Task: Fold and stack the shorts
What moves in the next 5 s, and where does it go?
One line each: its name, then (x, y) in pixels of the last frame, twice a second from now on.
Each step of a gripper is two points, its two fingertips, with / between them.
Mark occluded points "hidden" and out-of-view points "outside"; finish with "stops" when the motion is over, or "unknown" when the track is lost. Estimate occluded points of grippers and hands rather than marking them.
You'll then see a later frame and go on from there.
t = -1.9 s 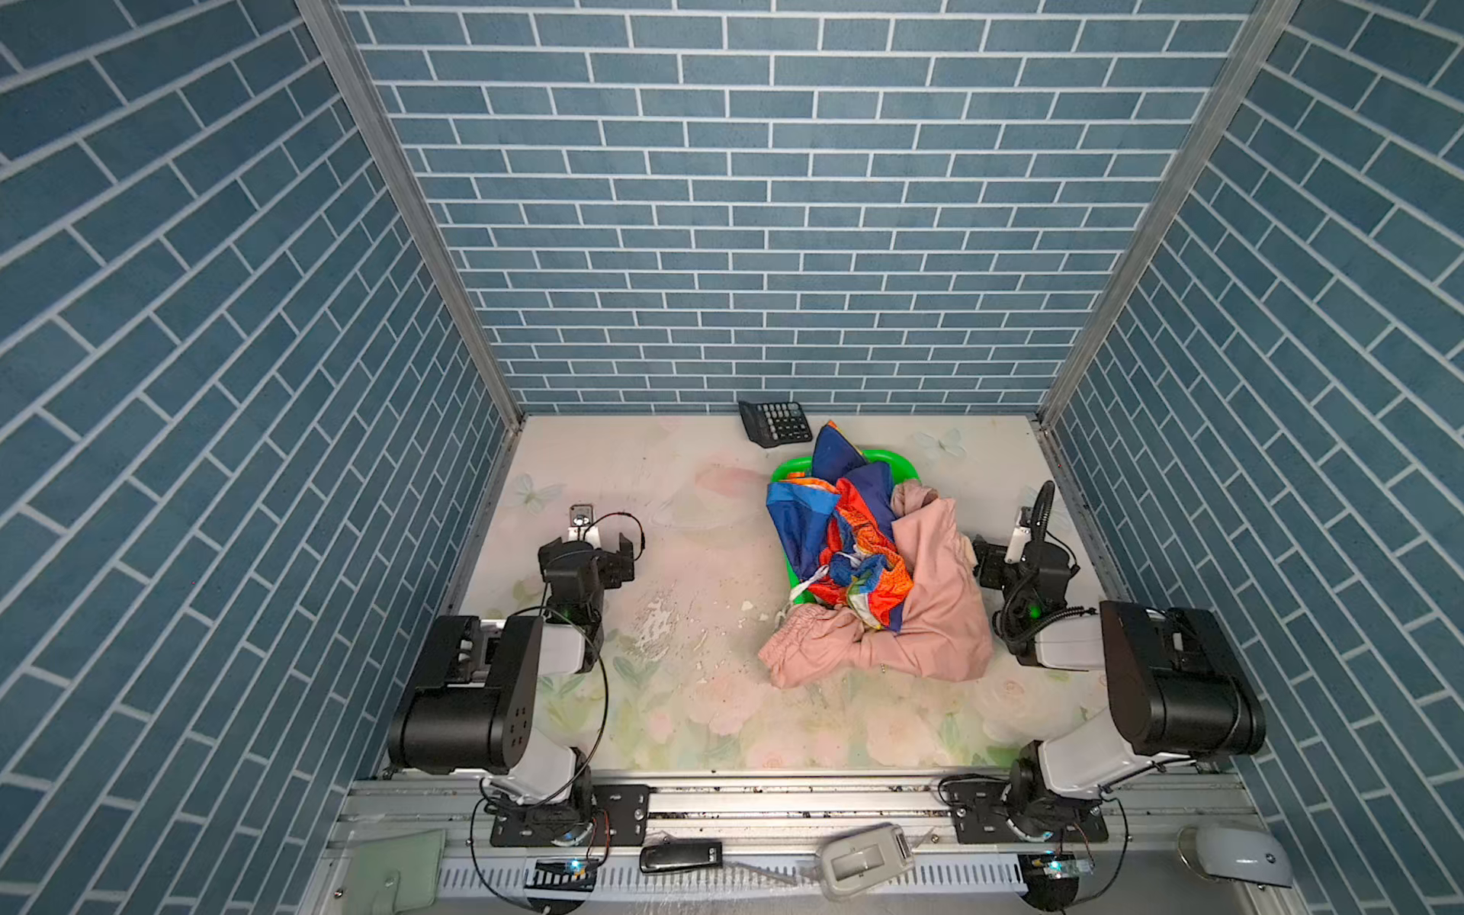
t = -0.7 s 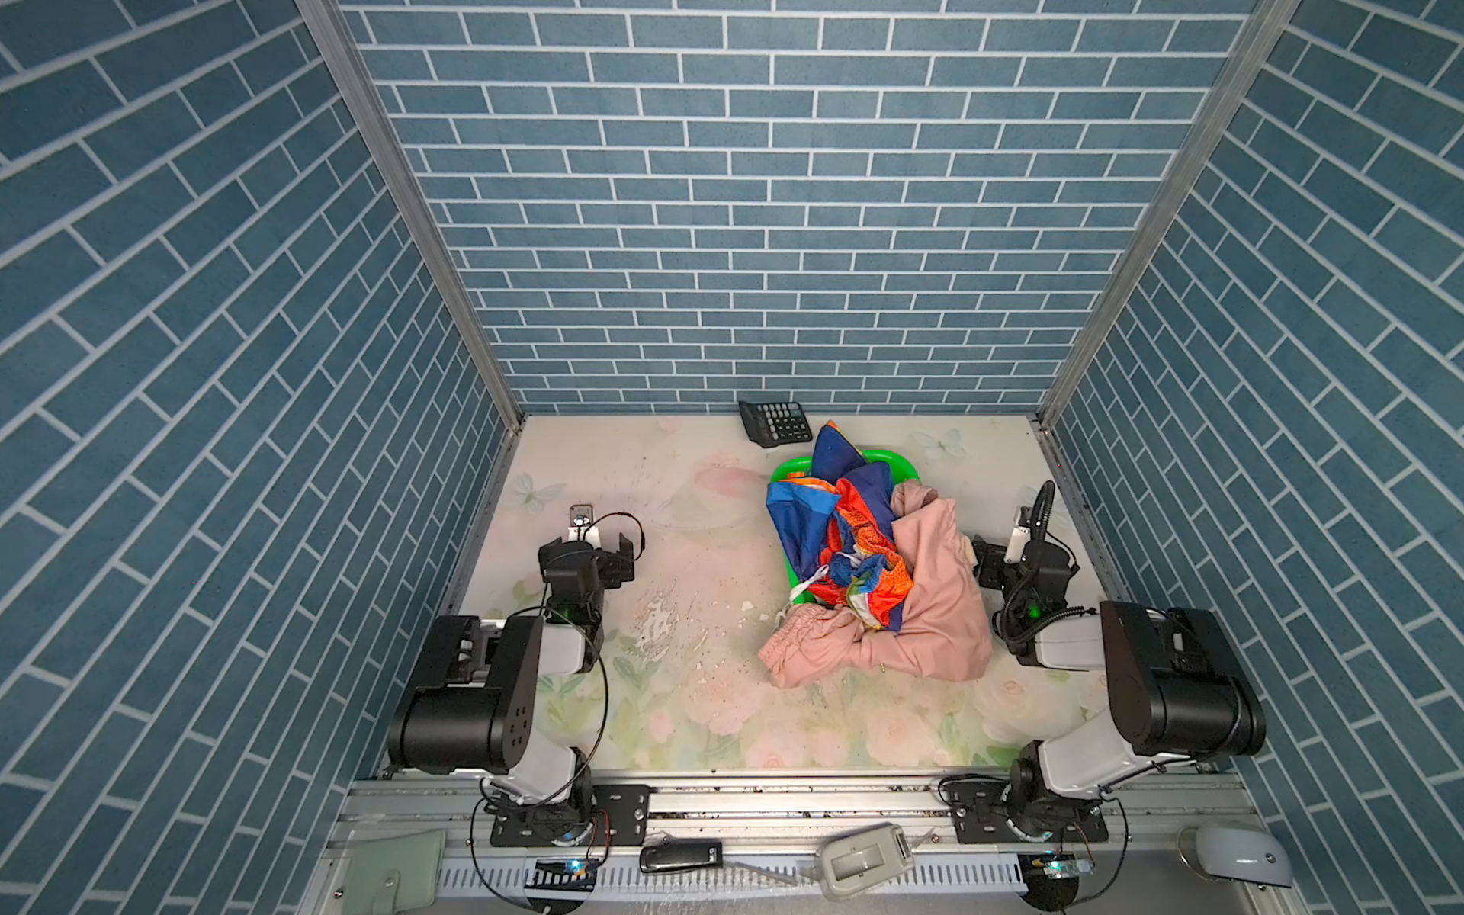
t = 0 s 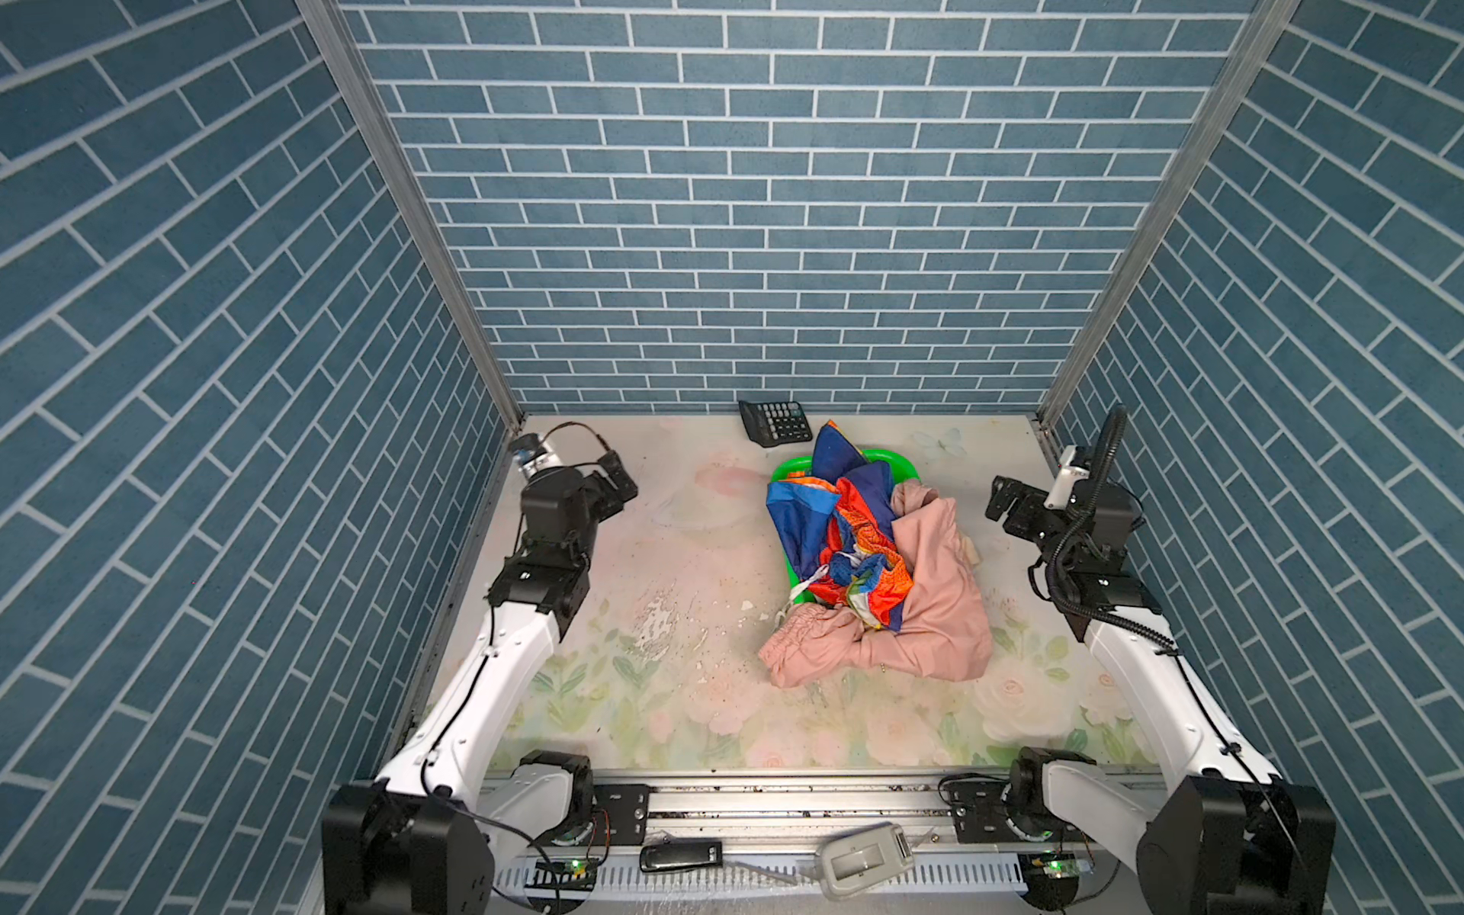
rainbow striped shorts: (839, 533) (843, 530) (869, 526) (890, 524) (888, 522) (955, 481) (998, 459) (990, 455) (989, 457) (994, 446) (1004, 411)
pink shorts: (901, 606) (897, 608) (920, 604) (943, 599) (941, 599) (1001, 563) (1034, 529) (1036, 517) stops
green plastic basket: (849, 524) (850, 524) (874, 520) (894, 517) (894, 517) (956, 490) (997, 468) stops
robot's left gripper: (566, 484)/(619, 456) (714, 530)/(768, 522) (734, 552)/(788, 548) (710, 534)/(769, 533) (685, 544)/(743, 544) (706, 551)/(761, 551) (732, 536)/(784, 533) (752, 527)/(803, 524) (808, 497)/(859, 500) (814, 507)/(864, 511) (805, 488)/(857, 494)
robot's right gripper: (995, 481)/(1050, 501) (914, 554)/(945, 561) (961, 548)/(1003, 558) (891, 497)/(951, 498) (811, 564)/(846, 555) (899, 540)/(907, 537) (942, 507)/(950, 505) (921, 481)/(973, 472) (1047, 477)/(1104, 504) (1052, 471)/(1053, 472) (1114, 347)/(1117, 348)

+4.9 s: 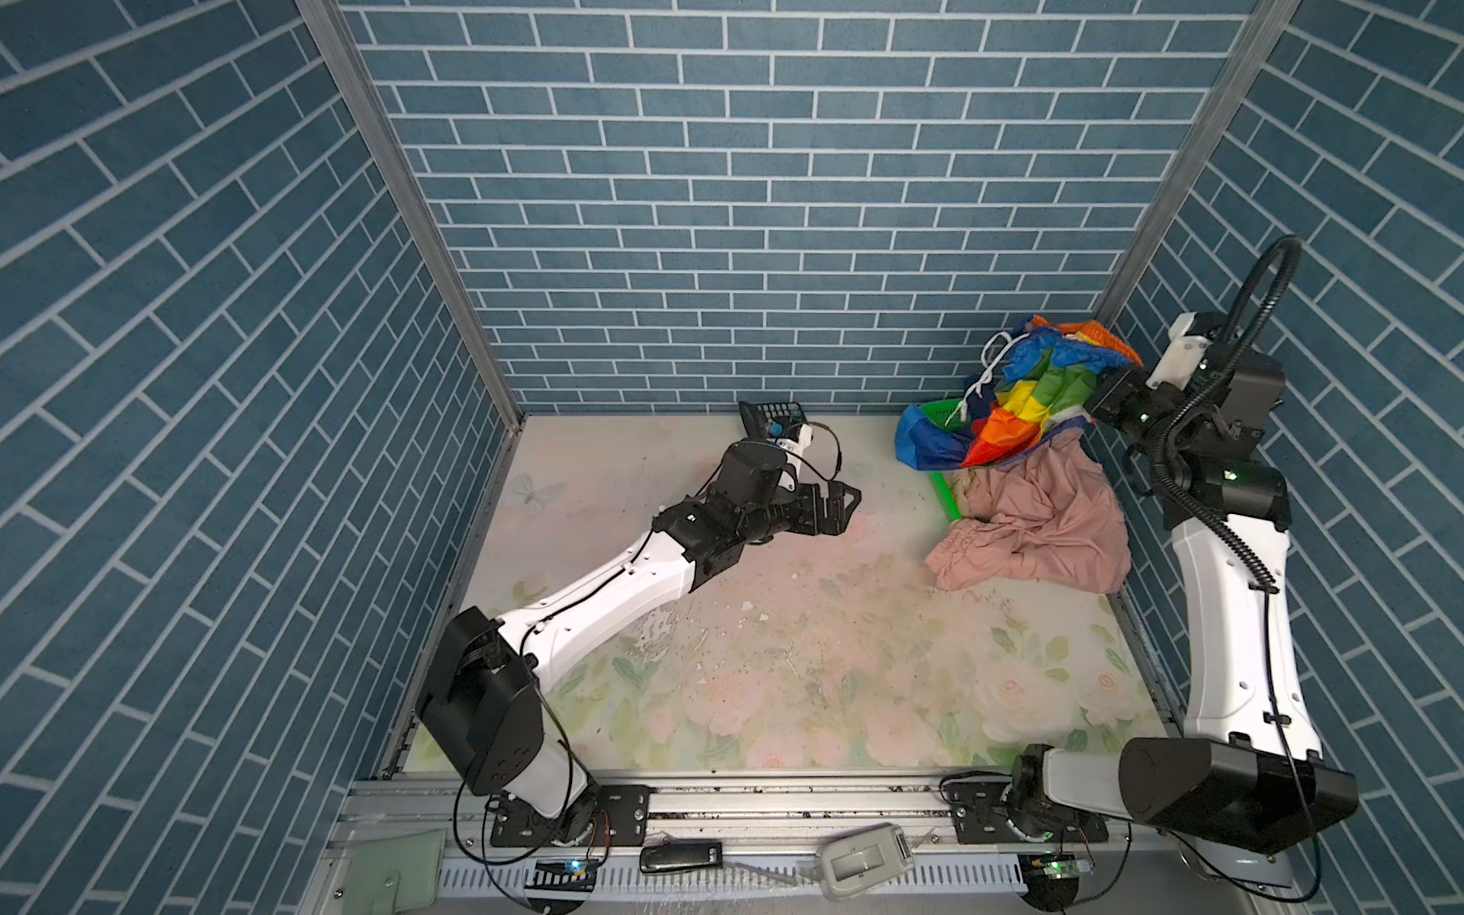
rainbow striped shorts: (1022, 398) (929, 463) (835, 527) (803, 540) (795, 534) (793, 532) (791, 527) (813, 533) (816, 543) (815, 543) (816, 528)
robot's left gripper: (808, 491)/(860, 496) (724, 477)/(775, 471) (659, 501)/(707, 483) (681, 539)/(725, 518) (617, 536)/(657, 506) (643, 552)/(681, 523) (669, 553)/(708, 526) (741, 498)/(787, 485) (733, 504)/(784, 494) (719, 460)/(763, 444) (755, 467)/(756, 467)
robot's right gripper: (1103, 372)/(1106, 373) (865, 358)/(867, 358) (814, 485)/(851, 488) (836, 539)/(860, 542) (687, 502)/(717, 495) (831, 577)/(876, 583) (842, 557)/(843, 557) (891, 532)/(892, 532) (901, 621)/(902, 621) (889, 641)/(890, 641) (892, 594)/(893, 594)

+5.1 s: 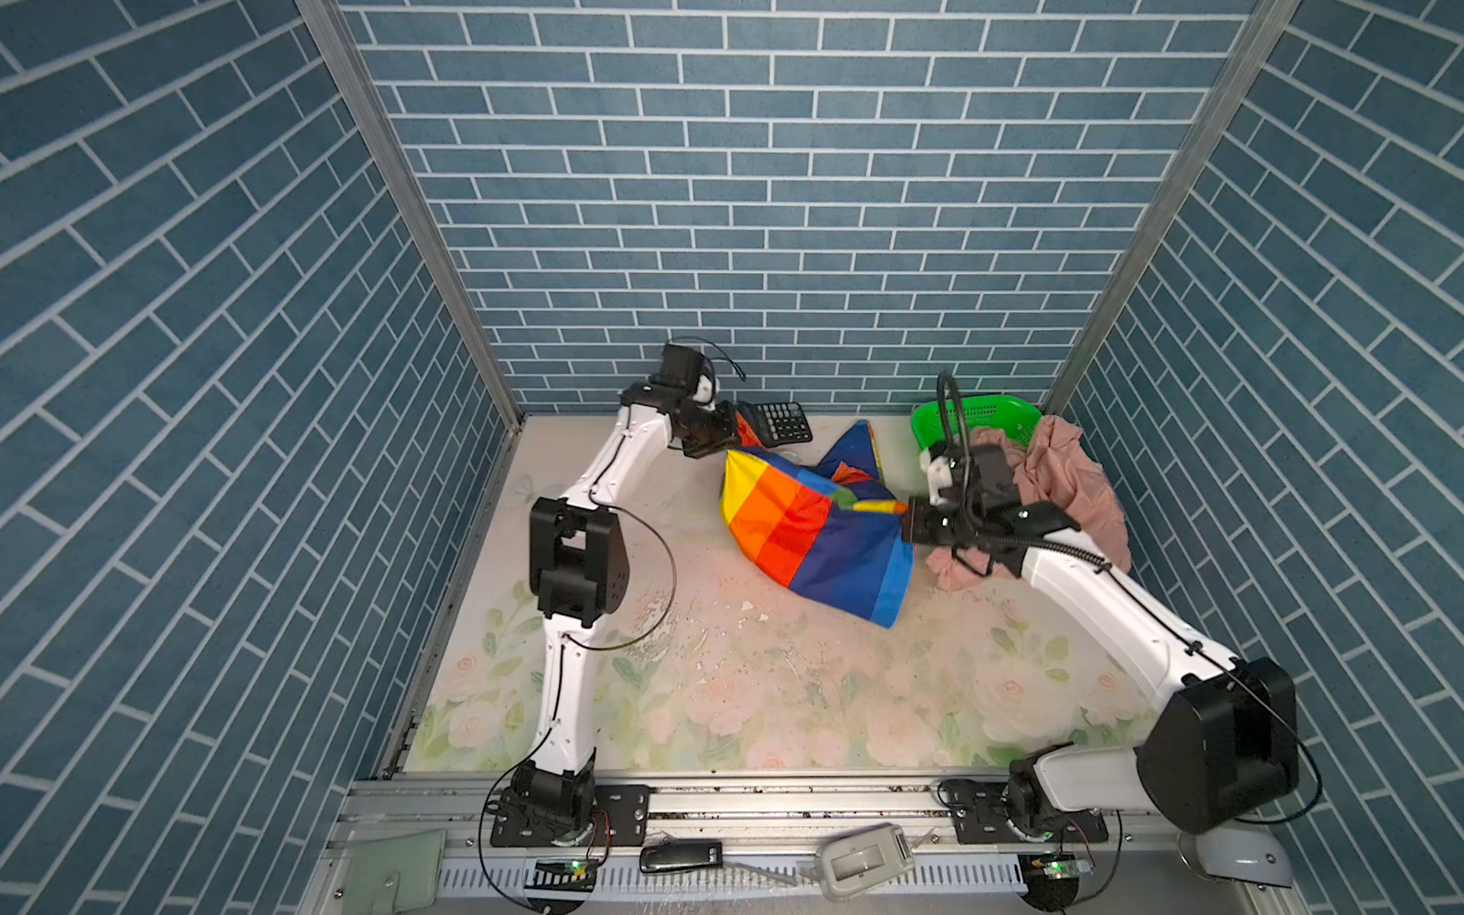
rainbow striped shorts: (817, 524) (750, 464) (757, 519) (760, 538) (760, 544) (764, 547) (769, 550) (771, 551) (772, 551) stops
robot's left gripper: (737, 438)/(738, 438) (635, 457)/(636, 456) (607, 542)/(641, 503) (641, 543)/(676, 506) (635, 588)/(675, 554) (635, 579)/(675, 544) (612, 478)/(647, 450) (625, 480)/(649, 464) (645, 484)/(646, 484) (644, 468)/(646, 466) (633, 433)/(635, 431)
robot's right gripper: (902, 518)/(904, 518) (894, 472)/(895, 472) (903, 573)/(940, 579) (857, 532)/(900, 541) (894, 595)/(895, 595) (917, 590)/(918, 590) (875, 508)/(911, 513) (856, 504)/(897, 510) (847, 490)/(890, 500) (857, 503)/(875, 507) (910, 529)/(911, 529)

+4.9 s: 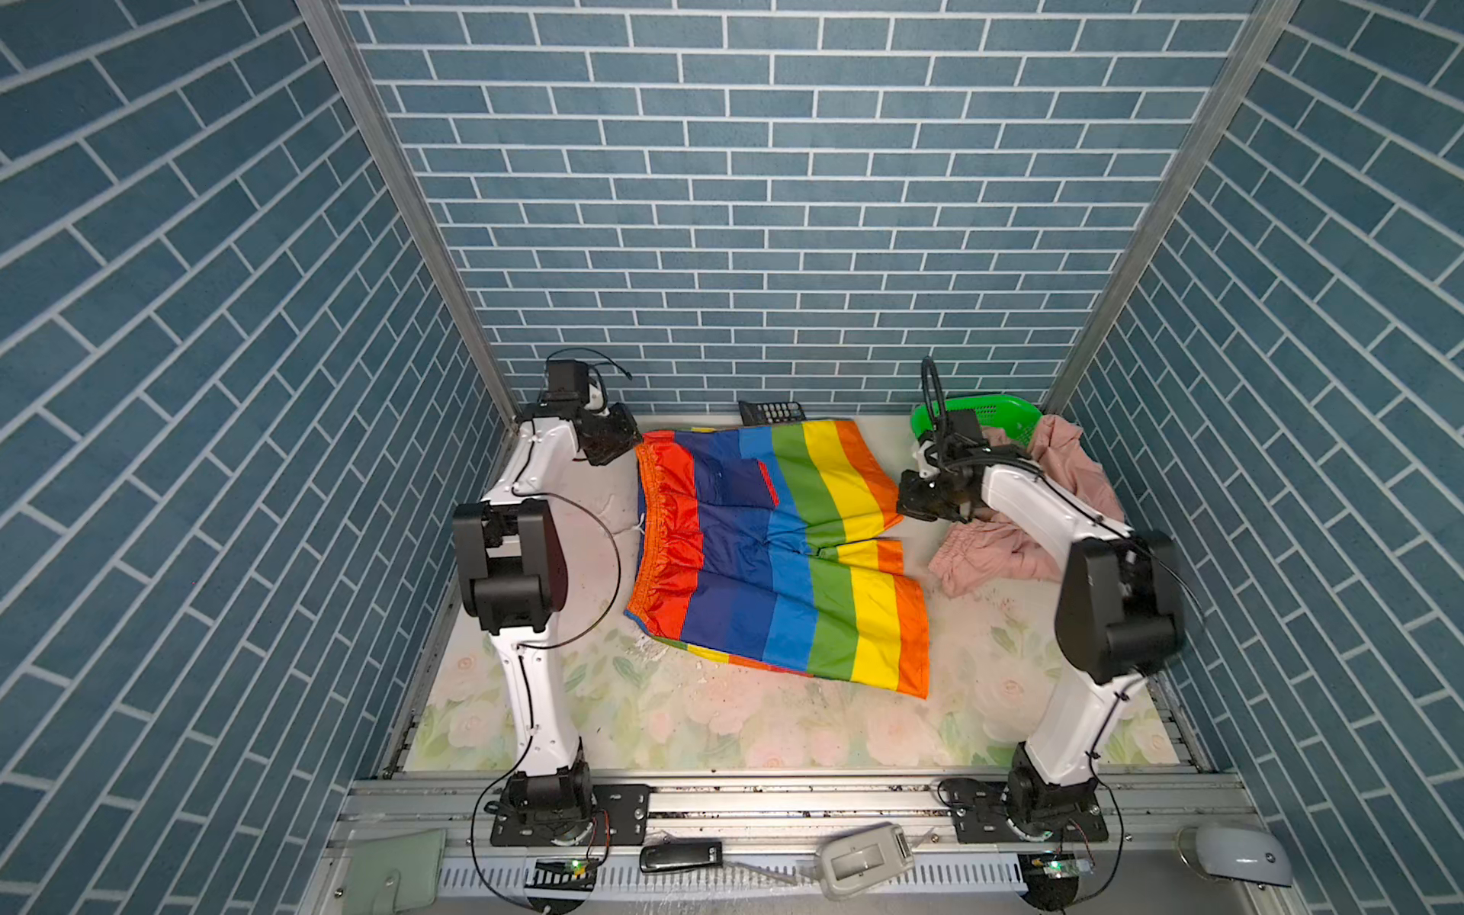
rainbow striped shorts: (782, 551) (778, 576) (778, 581) (778, 583) (779, 524) (801, 416) (791, 412) (805, 570) (792, 567) (779, 563) (766, 560)
robot's left gripper: (638, 439)/(640, 437) (632, 477)/(634, 476) (633, 485)/(635, 484) (635, 487)/(637, 485) (630, 449)/(632, 448) (599, 337)/(601, 335) (527, 291)/(530, 290) (638, 427)/(640, 425) (647, 390)/(649, 389) (625, 455)/(627, 453) (611, 511)/(615, 504)
robot's right gripper: (899, 510)/(900, 511) (883, 539)/(924, 548) (840, 469)/(870, 479) (833, 463)/(847, 468) (855, 416)/(856, 416) (973, 273)/(974, 273) (1074, 227)/(1075, 227) (905, 360)/(905, 361) (905, 356)/(905, 357) (862, 489)/(862, 489) (818, 648)/(819, 648)

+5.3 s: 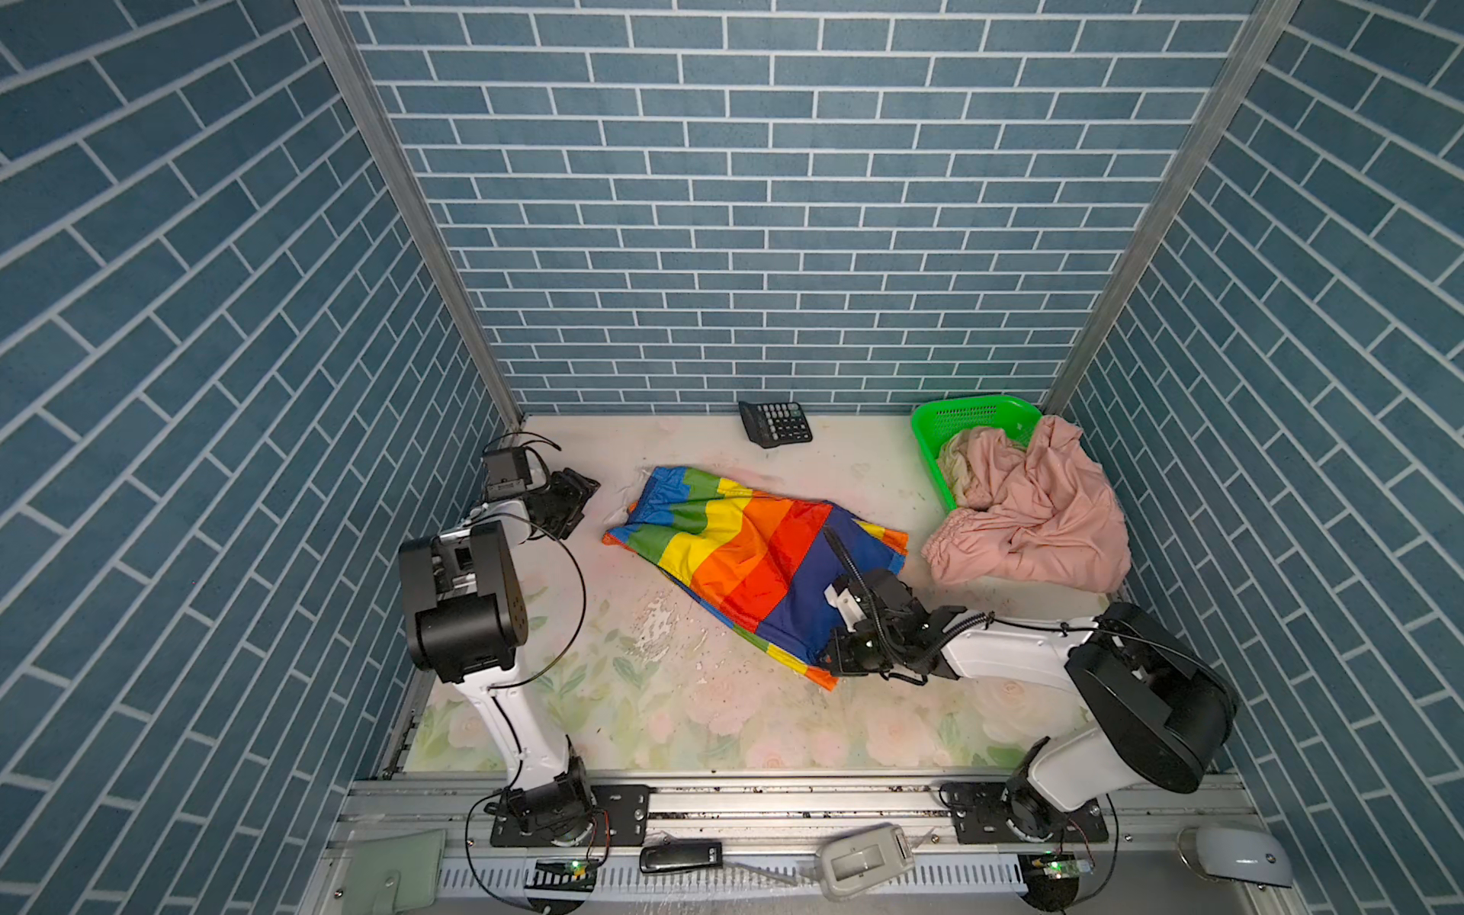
rainbow striped shorts: (760, 560) (760, 560) (760, 560) (779, 565) (791, 567) (790, 567) (789, 567) (790, 558) (793, 542) (789, 541) (785, 557)
robot's left gripper: (583, 511)/(599, 483) (629, 483)/(659, 449) (644, 521)/(677, 487) (698, 575)/(735, 545) (667, 542)/(704, 507) (654, 617)/(685, 574) (665, 608)/(678, 585) (663, 559)/(664, 558) (668, 468)/(669, 467) (674, 446)/(675, 445) (654, 537)/(656, 534)
robot's right gripper: (817, 662)/(818, 662) (823, 589)/(863, 594) (830, 596)/(864, 605) (865, 553)/(895, 567) (876, 552)/(918, 565) (887, 627)/(923, 639) (894, 640)/(904, 644) (898, 602)/(899, 602) (917, 488)/(918, 489) (924, 507)/(924, 507) (893, 634)/(893, 635)

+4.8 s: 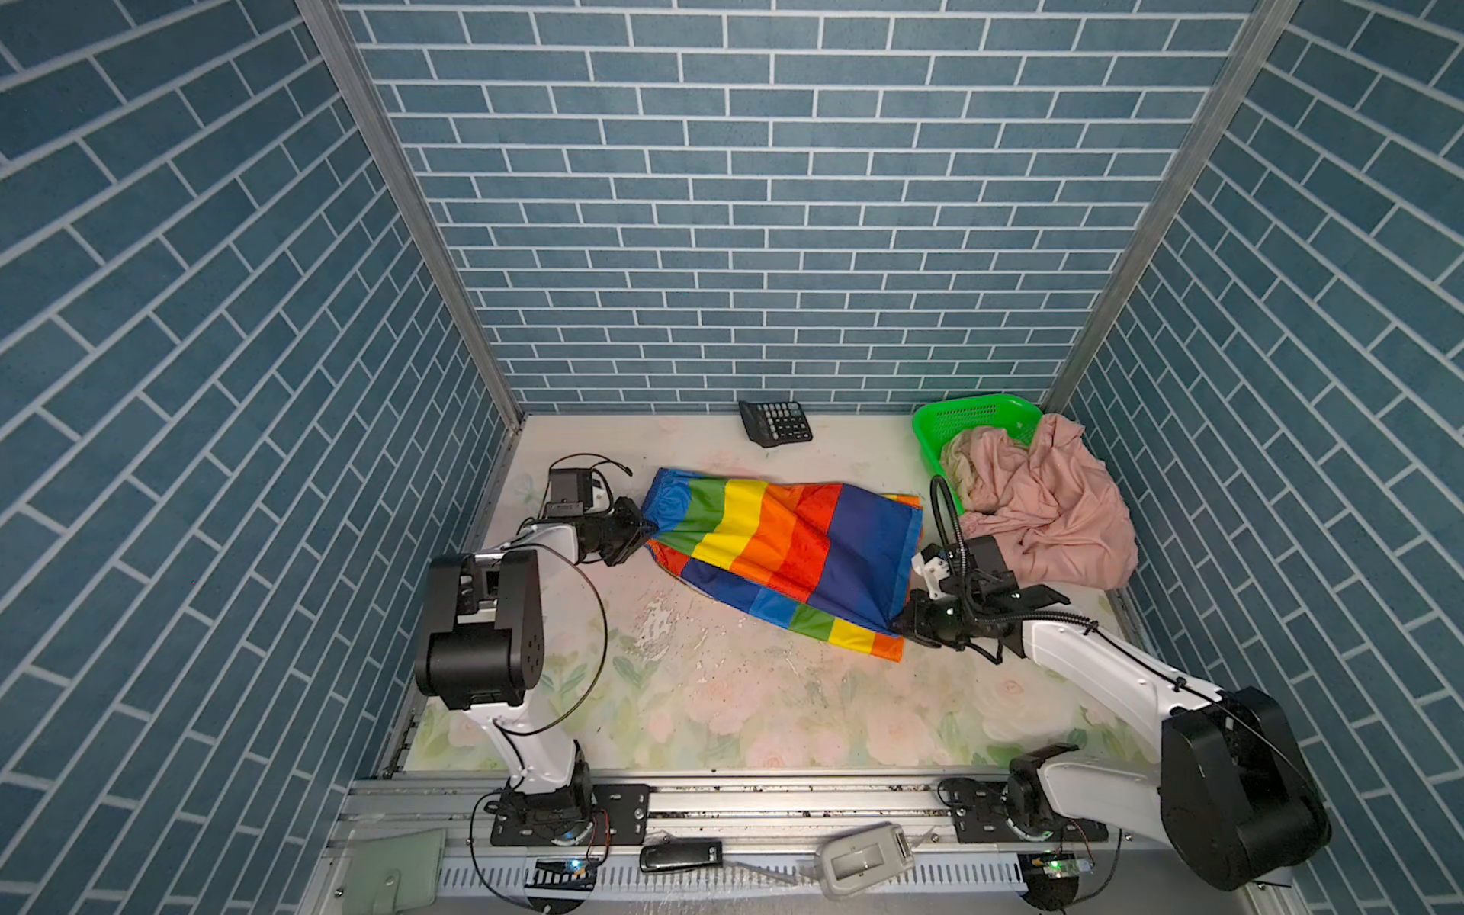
rainbow striped shorts: (785, 556) (787, 558) (796, 567) (797, 571) (794, 574) (796, 590) (791, 592) (786, 592) stops
robot's left gripper: (654, 528)/(656, 526) (649, 538)/(653, 534) (647, 563)/(658, 546) (646, 479)/(681, 447) (699, 558)/(735, 528) (693, 605)/(728, 572) (709, 543)/(737, 504) (681, 556)/(707, 517) (673, 536)/(702, 500) (677, 542)/(707, 505) (672, 597)/(699, 556)
robot's right gripper: (891, 626)/(892, 627) (899, 615)/(900, 615) (906, 665)/(908, 666) (880, 579)/(926, 594) (843, 579)/(882, 599) (859, 550)/(897, 570) (783, 536)/(815, 549) (745, 548)/(771, 565) (777, 513)/(804, 529) (749, 545)/(779, 554) (737, 549)/(766, 560)

